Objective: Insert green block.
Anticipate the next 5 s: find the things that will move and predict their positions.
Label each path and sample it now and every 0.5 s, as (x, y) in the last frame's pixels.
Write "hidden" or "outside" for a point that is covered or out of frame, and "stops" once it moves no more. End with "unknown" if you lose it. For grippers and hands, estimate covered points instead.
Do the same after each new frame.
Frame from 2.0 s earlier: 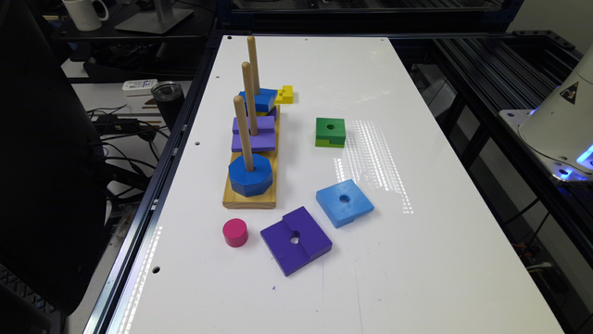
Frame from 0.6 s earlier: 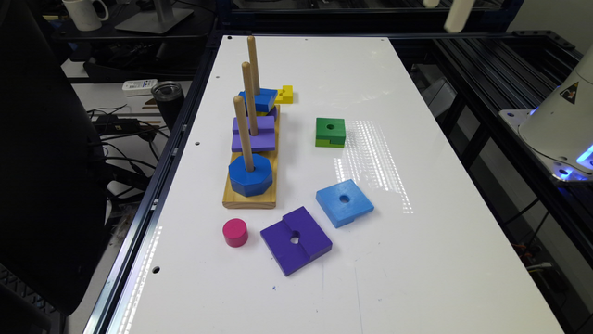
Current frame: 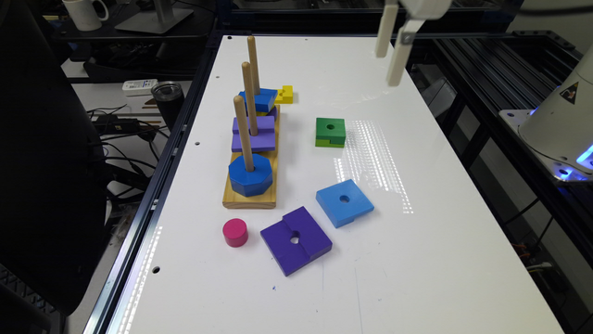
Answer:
gripper: (378, 65) (344, 92) (332, 101) (332, 102) (333, 102) (328, 119) (328, 128) (327, 135) stops

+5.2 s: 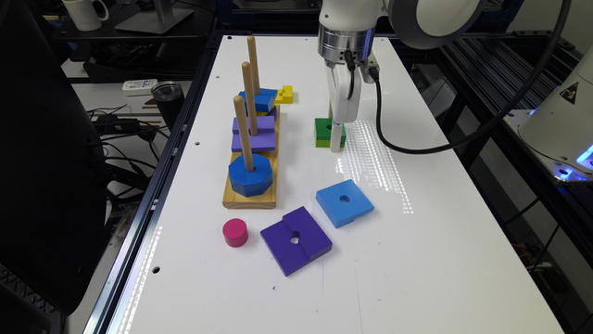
two-tone green block: (330, 133) (330, 133) (329, 131) (330, 120) (332, 100) (338, 75) (341, 50) (345, 26) (346, 18) stops
gripper: (327, 135) (327, 135) (327, 134) (326, 125) (329, 105) (335, 78) (341, 50) (342, 31) (342, 25) stops

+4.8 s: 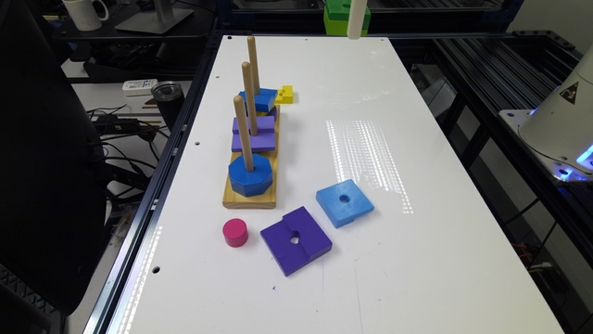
two-tone green block: (347, 16) (347, 17) (346, 20) (334, 32) (312, 46) (290, 62) (276, 72) (268, 77) (262, 82) stops
gripper: (343, 24) (344, 24) (342, 28) (332, 38) (310, 53) (290, 68) (273, 80) (265, 86) (265, 87) (266, 87) (265, 82)

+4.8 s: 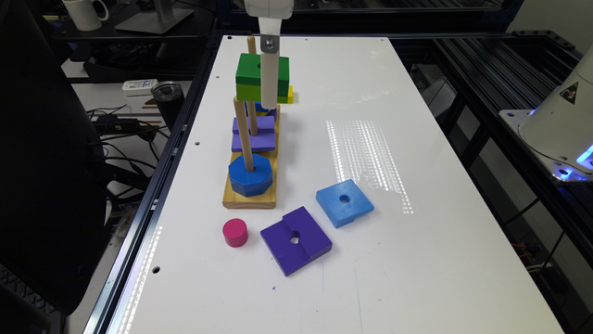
two-tone green block: (262, 78) (262, 77) (261, 74) (262, 74) (265, 75) (266, 75) (256, 76) (242, 79) (242, 84) stops
gripper: (265, 83) (265, 82) (264, 79) (264, 77) (271, 81) (276, 79) (260, 80) (246, 82) (246, 87) (246, 92) (246, 92)

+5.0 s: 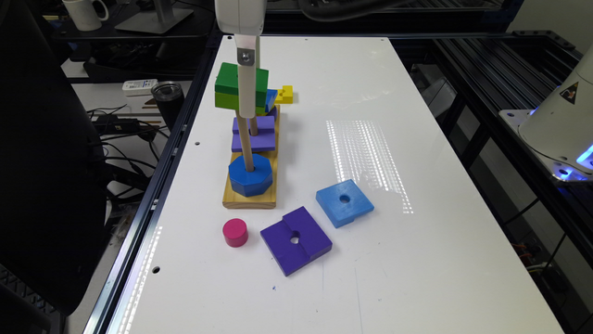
two-tone green block: (242, 88) (242, 88) (241, 88) (237, 88) (236, 94) (234, 96) stops
gripper: (246, 92) (246, 92) (245, 92) (242, 93) (241, 99) (239, 99) (230, 100) stops

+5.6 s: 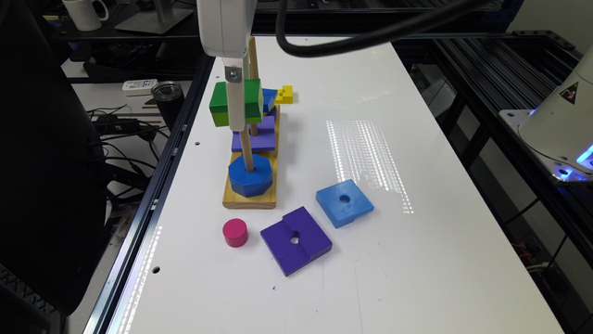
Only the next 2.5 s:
two-tone green block: (236, 102) (238, 107) (238, 108) (247, 163) stops

